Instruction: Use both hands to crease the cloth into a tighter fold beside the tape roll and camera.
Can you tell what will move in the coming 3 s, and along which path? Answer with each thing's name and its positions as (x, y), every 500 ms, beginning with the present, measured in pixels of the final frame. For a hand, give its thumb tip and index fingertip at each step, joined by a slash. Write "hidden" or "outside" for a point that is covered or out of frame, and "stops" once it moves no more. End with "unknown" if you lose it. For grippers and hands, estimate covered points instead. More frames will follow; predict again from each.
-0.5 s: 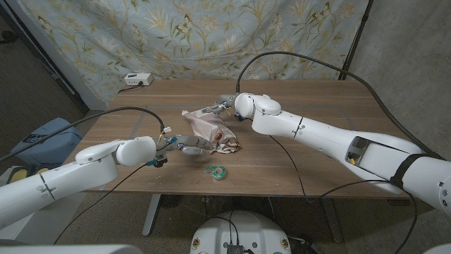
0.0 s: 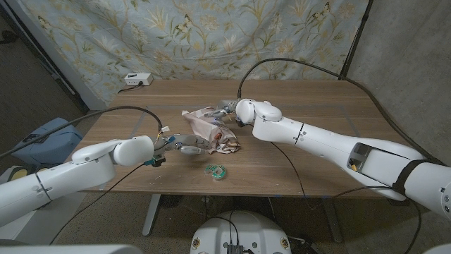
left robot hand: (202, 151)/(212, 146) (199, 149)/(209, 144) (197, 146)/(206, 140) (195, 140)/(203, 134) (193, 134)/(201, 127) (191, 128)/(199, 120) (190, 124)/(197, 116)

